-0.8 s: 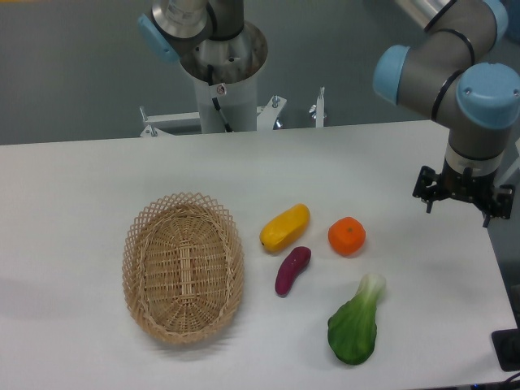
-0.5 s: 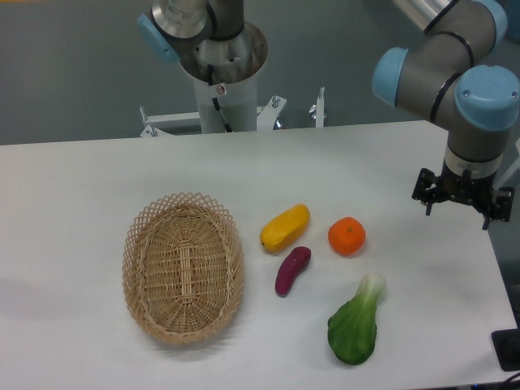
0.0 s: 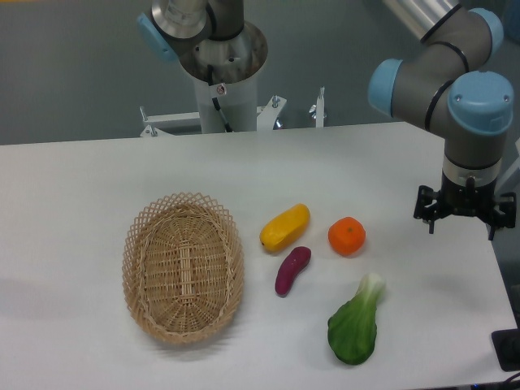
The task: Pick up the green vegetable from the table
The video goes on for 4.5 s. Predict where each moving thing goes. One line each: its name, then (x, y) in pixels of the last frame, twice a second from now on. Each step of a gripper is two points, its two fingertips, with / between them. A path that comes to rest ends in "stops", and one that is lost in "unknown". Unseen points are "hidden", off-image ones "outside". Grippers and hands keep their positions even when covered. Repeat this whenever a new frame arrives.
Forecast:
green bok choy: (356, 323) (356, 323) (356, 323) (356, 323) (356, 323) (356, 323) (358, 324) (370, 321) (411, 305) (443, 292)
gripper: (486, 236)/(432, 230) (490, 248)/(435, 248) (471, 280)/(419, 280) (428, 289)/(381, 273) (394, 290)/(353, 271) (392, 296)/(351, 277) (381, 292)/(359, 282) (386, 291)/(371, 284) (420, 280)/(402, 275) (454, 251)/(433, 249)

